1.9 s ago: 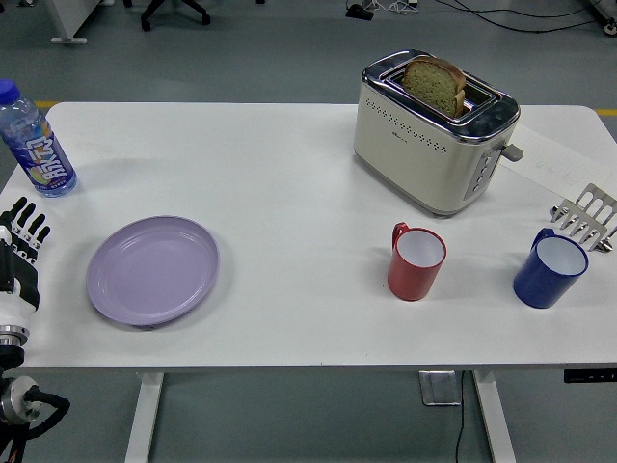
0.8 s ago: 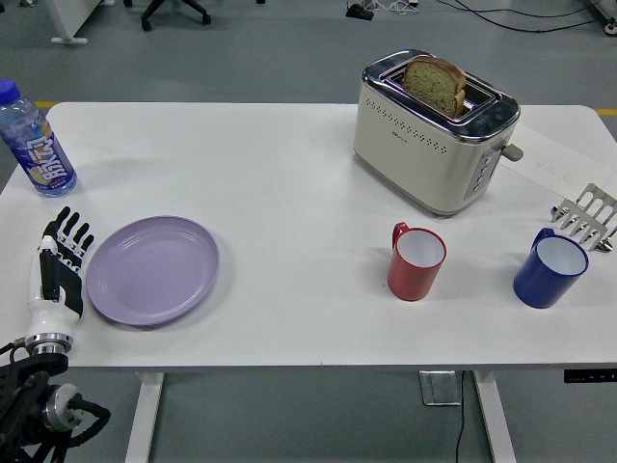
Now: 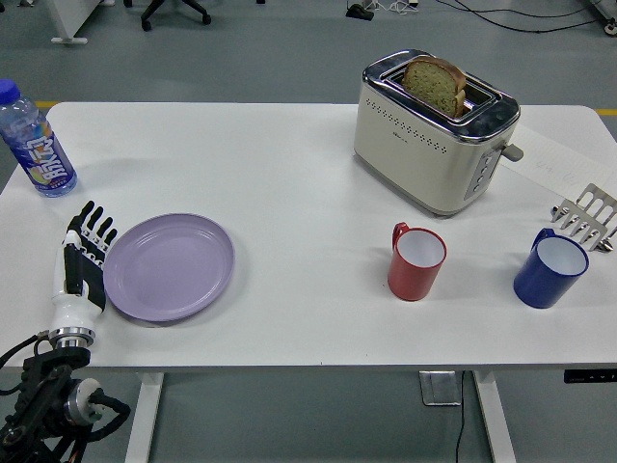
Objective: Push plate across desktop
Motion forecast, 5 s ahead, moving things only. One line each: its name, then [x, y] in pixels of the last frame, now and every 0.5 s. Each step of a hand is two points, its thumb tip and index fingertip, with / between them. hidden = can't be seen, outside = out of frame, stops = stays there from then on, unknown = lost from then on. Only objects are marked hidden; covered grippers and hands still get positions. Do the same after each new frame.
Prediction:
purple plate: [169, 267] [183, 264] [199, 263] [212, 267] [224, 268] [233, 267] [245, 266] [256, 266] [265, 266] [272, 268] [278, 270]
black and white robot hand: [73, 233]/[92, 203] [89, 229]/[108, 198] [108, 233]/[129, 204] [123, 235]/[146, 205] [136, 233]/[158, 203] [146, 228]/[169, 197] [161, 225]/[182, 194] [175, 223]/[197, 193] [186, 223]/[209, 194] [196, 226]/[219, 198] [205, 228]/[228, 200]

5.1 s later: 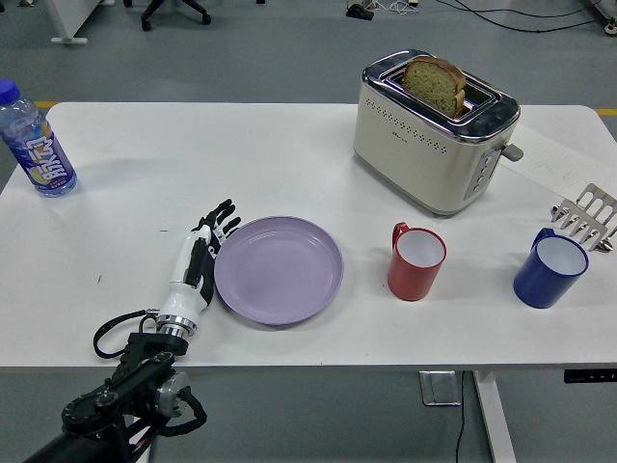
purple plate: [279, 270] [287, 273] [296, 277] [305, 281] stops
black and white robot hand: [206, 228]/[229, 201] [216, 228]/[240, 201] [228, 231]/[253, 205] [236, 231]/[262, 205] [232, 226]/[258, 199] [201, 204]/[227, 176] [159, 184]/[192, 164] [94, 174]/[130, 158] [45, 176]/[84, 161] [9, 183]/[48, 167] [0, 185]/[40, 167]

